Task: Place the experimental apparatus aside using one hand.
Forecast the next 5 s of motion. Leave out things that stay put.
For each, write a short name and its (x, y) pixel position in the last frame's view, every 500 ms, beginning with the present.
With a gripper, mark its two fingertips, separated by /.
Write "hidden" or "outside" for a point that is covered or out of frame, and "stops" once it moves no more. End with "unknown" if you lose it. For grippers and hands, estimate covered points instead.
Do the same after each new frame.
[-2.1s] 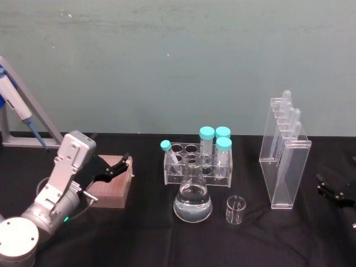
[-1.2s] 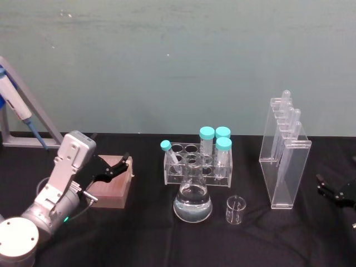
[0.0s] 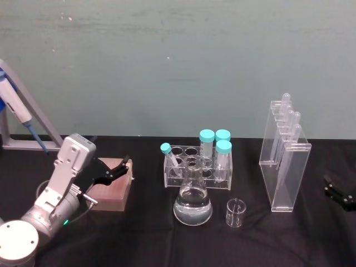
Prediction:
robot's right gripper: (328, 177)/outside (324, 176)/outside (300, 163)/(338, 143) (290, 153)/(329, 135) (282, 148)/(321, 134) (281, 146)/(322, 134) (287, 140)/(328, 131) (283, 142)/(323, 133) (281, 146)/(320, 137) (279, 147)/(318, 139) (279, 146)/(317, 139)

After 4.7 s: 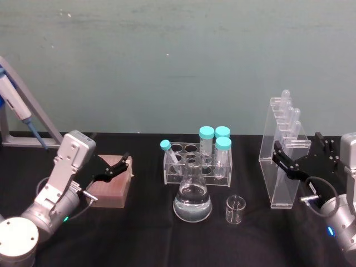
robot's right gripper: (279, 147)/(317, 139) (278, 145)/(317, 138) (278, 143)/(316, 137) (277, 142)/(315, 136) (276, 141)/(313, 135) (274, 141)/(311, 135) (273, 141)/(310, 135) stops

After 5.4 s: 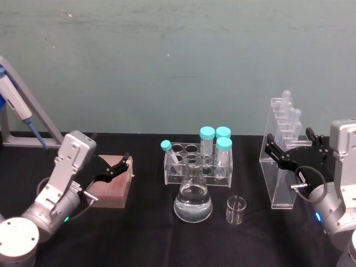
clear acrylic dropper rack: (284, 155) (284, 155) (284, 155) (279, 155) (278, 156) (278, 156) (281, 155) (284, 153) (288, 150) (294, 146) (300, 142)
robot's right gripper: (271, 139)/(308, 133) (271, 139)/(308, 133) (271, 139)/(308, 133) (277, 138)/(301, 134) (278, 137)/(300, 134) (278, 137)/(300, 134) (280, 135)/(302, 132) (283, 134)/(305, 131) (287, 133)/(310, 130) (294, 130)/(317, 127) (300, 128)/(323, 125)

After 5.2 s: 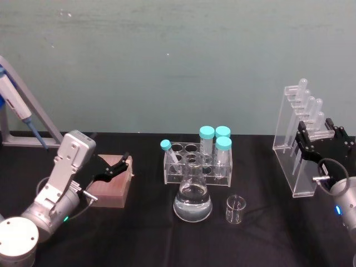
clear acrylic dropper rack: (302, 141) (310, 141) (317, 141) (323, 140) (329, 140) (336, 140) (343, 141) (348, 143) (351, 144) (353, 145) (355, 149)
robot's right gripper: (303, 127)/(326, 124) (311, 126)/(335, 124) (319, 127)/(342, 125) (326, 127)/(349, 124) (334, 126)/outside (342, 127)/outside (349, 127)/outside (355, 130)/outside outside outside outside

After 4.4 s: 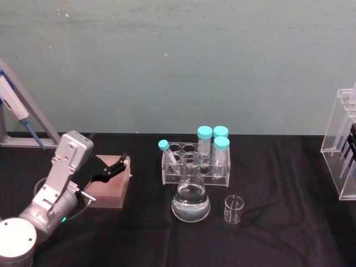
clear acrylic dropper rack: (352, 144) (354, 149) (355, 150) stops
robot's right gripper: outside outside outside outside outside outside outside outside stops

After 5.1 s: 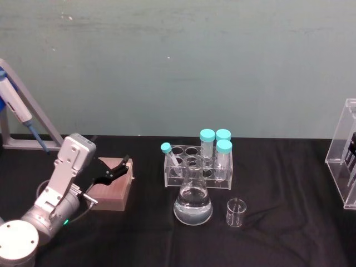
robot's right gripper: outside outside outside outside (354, 131)/outside (331, 135)/outside (311, 144)/(346, 130) (298, 154)/(328, 137) (282, 166)/(307, 147) (266, 180)/(288, 158) (253, 188)/(272, 164)

